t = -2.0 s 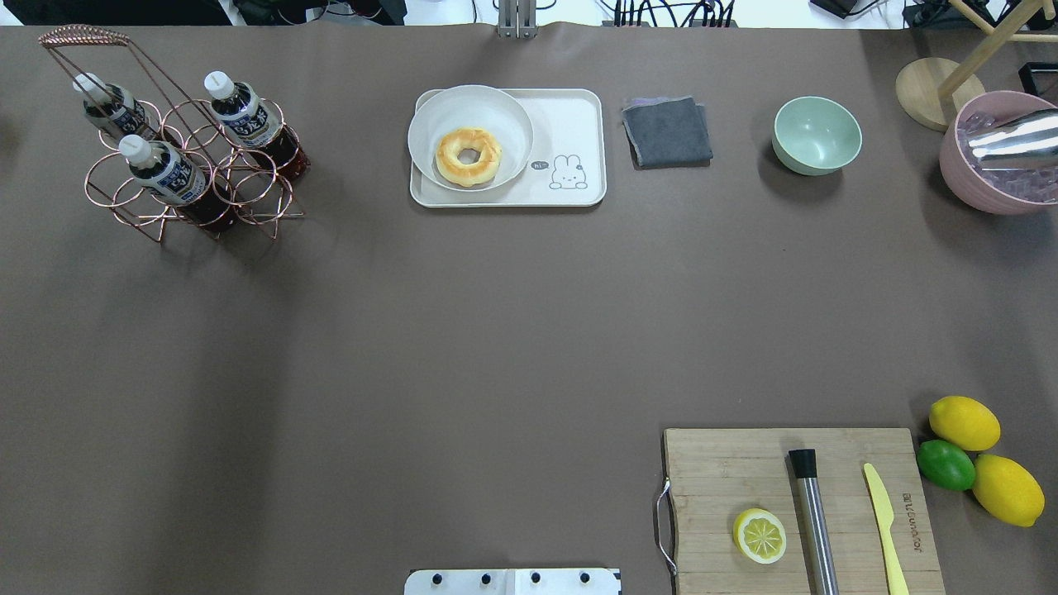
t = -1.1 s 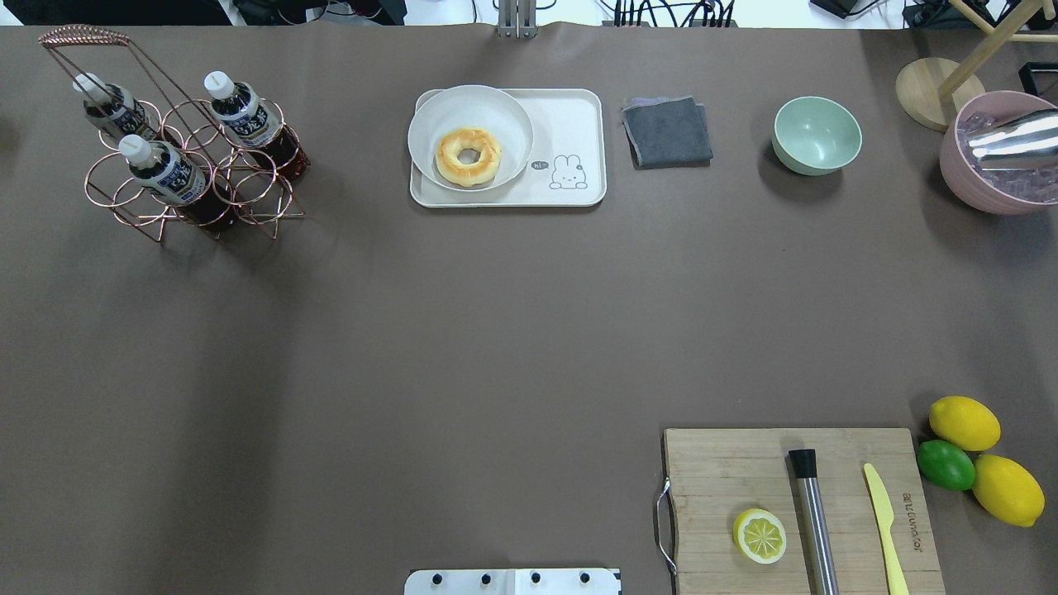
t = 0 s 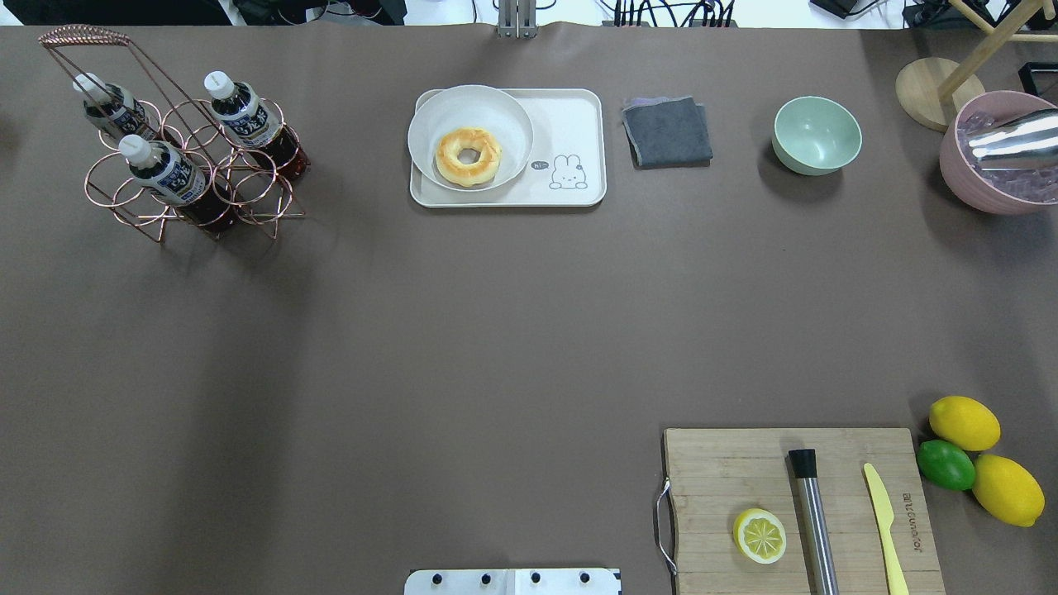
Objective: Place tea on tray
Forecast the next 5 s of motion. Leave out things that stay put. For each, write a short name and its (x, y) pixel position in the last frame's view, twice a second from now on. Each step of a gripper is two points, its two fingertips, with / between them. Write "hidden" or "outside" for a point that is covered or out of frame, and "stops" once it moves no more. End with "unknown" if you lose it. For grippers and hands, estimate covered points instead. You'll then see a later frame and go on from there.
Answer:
robot's left gripper: outside outside outside outside outside outside outside outside outside (58, 146)/(127, 152) (98, 137)/(164, 144)

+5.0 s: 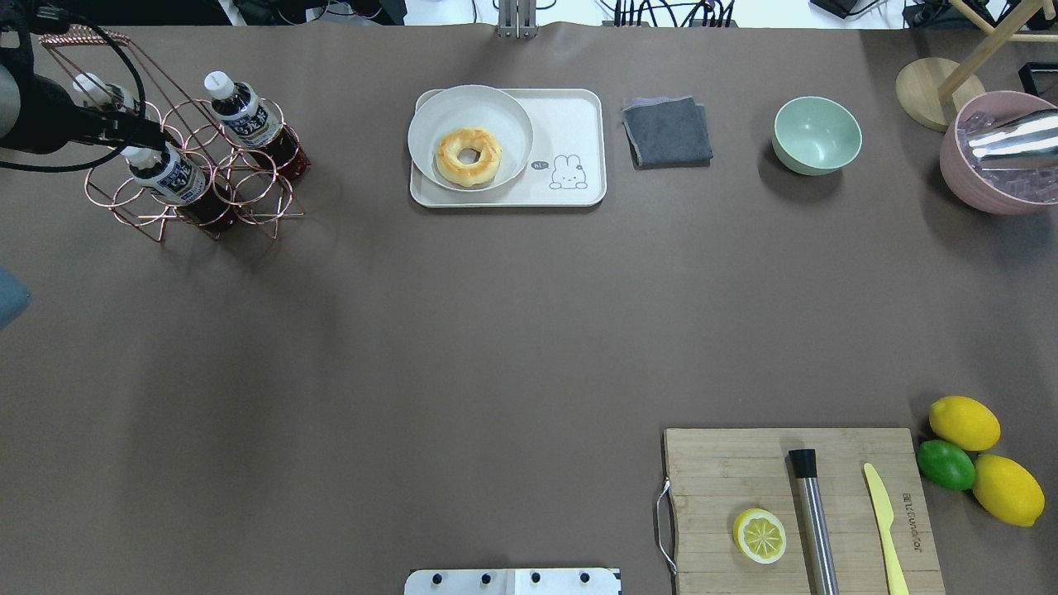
tea bottle with white cap: (180, 185) (180, 185) (180, 185) (178, 183) (166, 163) (164, 124) (260, 152) (413, 247) (488, 324) (511, 344) (512, 354)
robot's left gripper: (99, 137)/(165, 143) (112, 138)/(171, 144) (121, 141)/(163, 144) (131, 143)/(156, 145) (123, 125)/(150, 127) (68, 17)/(101, 19) (219, 80)/(251, 77) (394, 198)/(424, 193) (473, 290)/(500, 283) (488, 302)/(516, 295) (470, 313)/(530, 298)

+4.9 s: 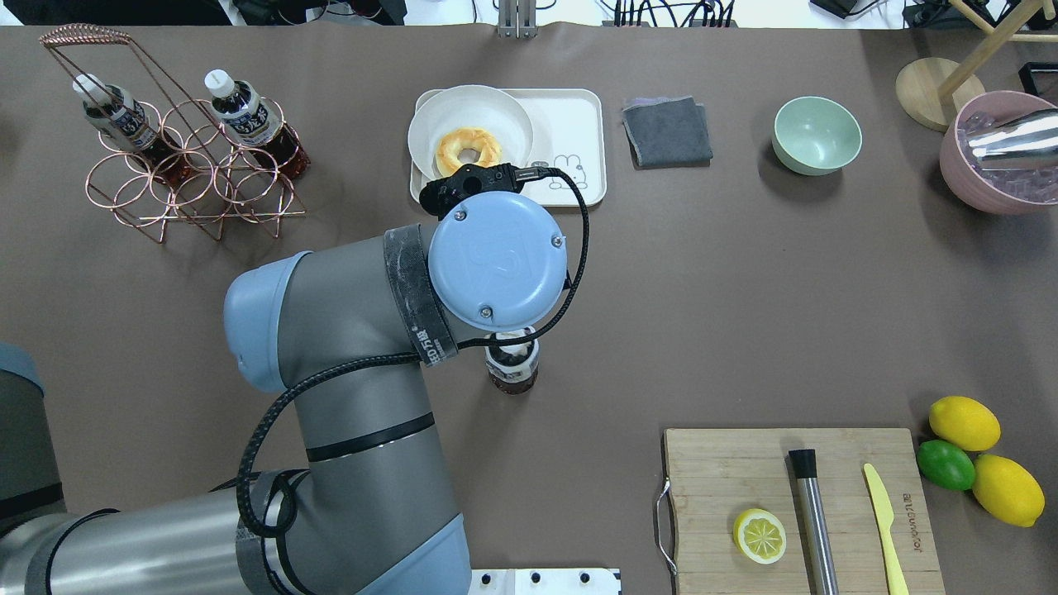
tea bottle with white cap: (512, 354) (512, 354) (512, 354) (512, 354) (512, 354) (512, 354) (512, 354) (509, 350) (507, 330) (529, 247) (553, 144)
robot's left gripper: (477, 309)/(523, 297) (460, 317)/(529, 302) (348, 262)/(421, 256) (178, 203)/(248, 209) (58, 206)/(121, 218) outside/(58, 238) outside/(30, 262) outside/(23, 269) outside/(20, 273) outside outside
robot's right gripper: outside outside (876, 224)/(927, 220) (592, 267)/(665, 270) (483, 323)/(566, 327) (467, 338)/(548, 340) (468, 342)/(543, 344) (480, 342)/(521, 343) (485, 330)/(514, 330) (521, 234)/(550, 235) (533, 102)/(560, 104)

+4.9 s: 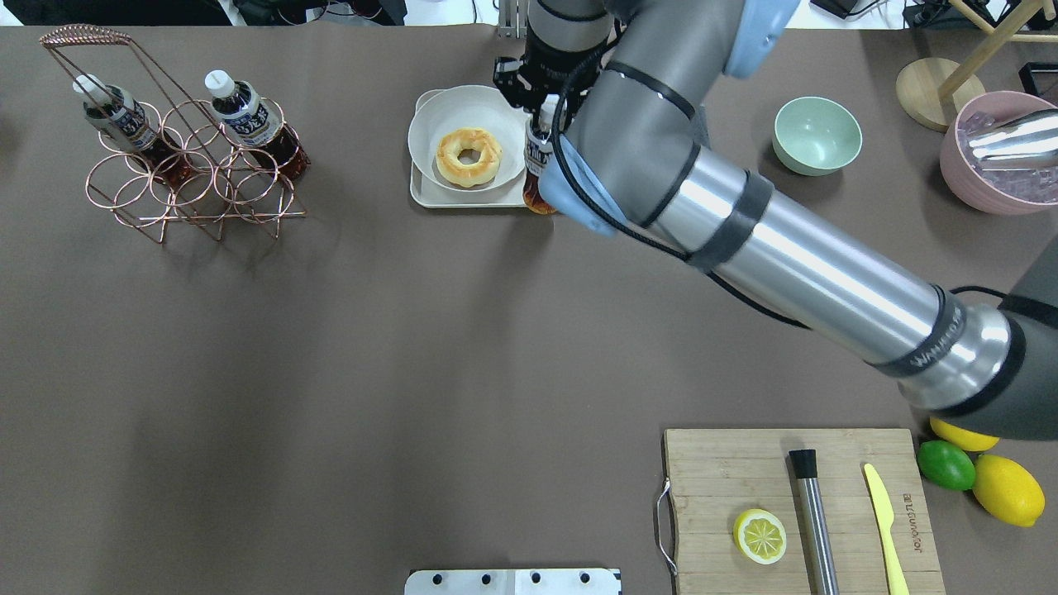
tea bottle with white cap: (547, 154) (572, 108) (571, 106) (567, 114) stops
robot's right gripper: (532, 126)/(558, 128) (556, 69)/(581, 70) (555, 69)/(579, 70) (550, 80)/(574, 80) (547, 84)/(580, 84) (569, 78)/(636, 81) (721, 124)/(786, 123) (935, 175)/(994, 159) outside outside outside

